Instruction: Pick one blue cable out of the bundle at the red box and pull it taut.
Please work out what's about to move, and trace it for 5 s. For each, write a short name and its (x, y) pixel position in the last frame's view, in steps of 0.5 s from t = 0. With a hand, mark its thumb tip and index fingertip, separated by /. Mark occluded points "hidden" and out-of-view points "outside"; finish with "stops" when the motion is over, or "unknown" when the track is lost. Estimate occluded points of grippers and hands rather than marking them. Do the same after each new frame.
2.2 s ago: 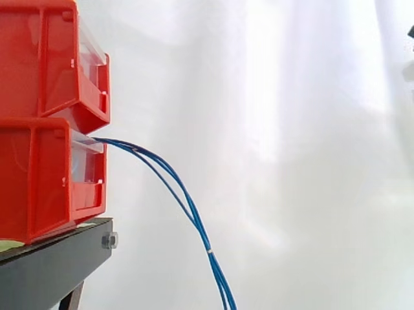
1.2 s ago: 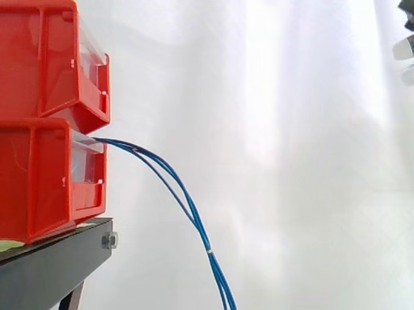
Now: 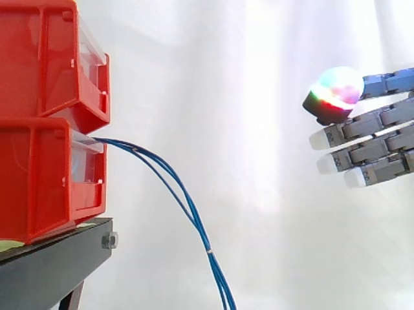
five-fingered robot hand: (413, 16)/(330, 92) (397, 44)/(307, 121) (374, 74)/(282, 152) (341, 112)/(254, 188) (314, 167)/(233, 236) (272, 214)/(203, 269) (233, 228)/(178, 268) (219, 220)/(171, 250) (218, 219)/(171, 247) (221, 219)/(177, 248) (222, 229)/(179, 257)

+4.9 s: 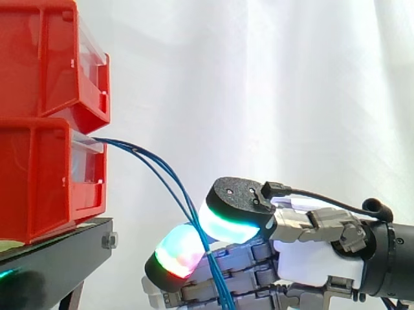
blue cable bundle: (194, 212) (194, 212) (193, 211) (206, 206) (228, 198) (249, 190) (260, 181) (265, 176) (268, 170) (271, 162) (271, 159)
five-fingered robot hand: (221, 224)/(178, 253) (228, 247)/(184, 274) (221, 245)/(183, 266) (232, 231)/(193, 248) (255, 217)/(212, 228) (279, 202)/(231, 208) (279, 165)/(242, 199) (276, 156)/(249, 194) (276, 155)/(252, 186) (282, 153)/(252, 176) (294, 168)/(252, 175)

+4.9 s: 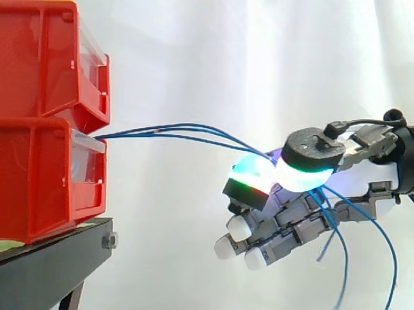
blue cable bundle: (271, 160) (272, 158) (272, 156) (272, 156) (271, 155) (271, 154) (270, 152) (270, 150) (270, 149) (269, 140) (268, 139)
five-fingered robot hand: (296, 177)/(252, 175) (286, 131)/(253, 174) (270, 139)/(253, 172) (273, 140)/(252, 171) (276, 140)/(252, 169) (279, 141)/(251, 168) (282, 144)/(251, 167) (284, 148)/(250, 166) (285, 124)/(250, 165) (273, 121)/(248, 154) (271, 122)/(248, 153)

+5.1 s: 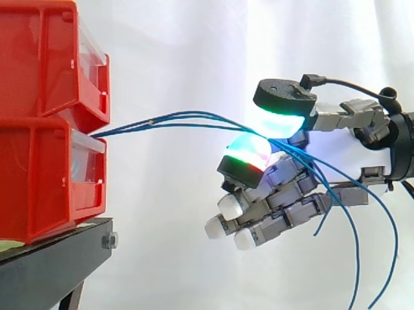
five-fingered robot hand: (272, 123)/(248, 153) (272, 122)/(248, 152) (273, 121)/(246, 149) (274, 121)/(246, 149) (277, 125)/(246, 149) (286, 133)/(245, 146) (282, 119)/(244, 146) (279, 122)/(244, 146) (278, 124)/(244, 146) (278, 126)/(244, 146) (286, 139)/(245, 144)

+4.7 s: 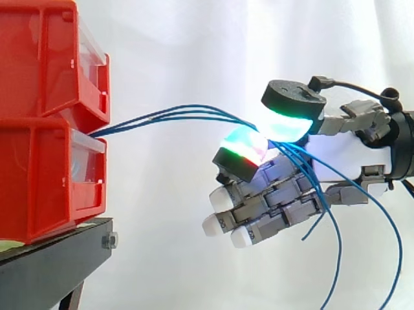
blue cable bundle: (267, 137) (270, 131) (268, 124) (267, 122) (267, 123) (268, 122) (268, 121) (268, 122) (268, 122) (270, 119) (271, 118)
five-fingered robot hand: (279, 127)/(244, 145) (291, 147)/(245, 143) (276, 117)/(244, 135) (271, 105)/(243, 133) (272, 106)/(244, 133) (271, 105)/(245, 132) (271, 105)/(245, 132) (271, 105)/(245, 132) (270, 106)/(244, 132) (273, 103)/(247, 130) (276, 102)/(250, 130)

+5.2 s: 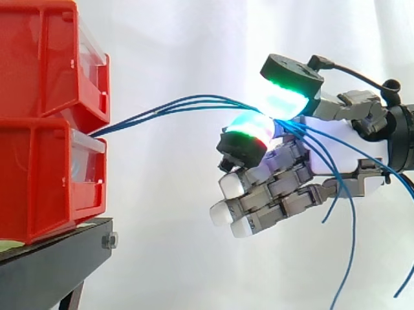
five-fingered robot hand: (276, 103)/(250, 130) (278, 108)/(249, 132) (284, 112)/(248, 128) (288, 115)/(247, 125) (286, 115)/(246, 125) (284, 116)/(246, 125) (282, 115)/(246, 125) (269, 96)/(245, 126) (268, 102)/(245, 129) stops

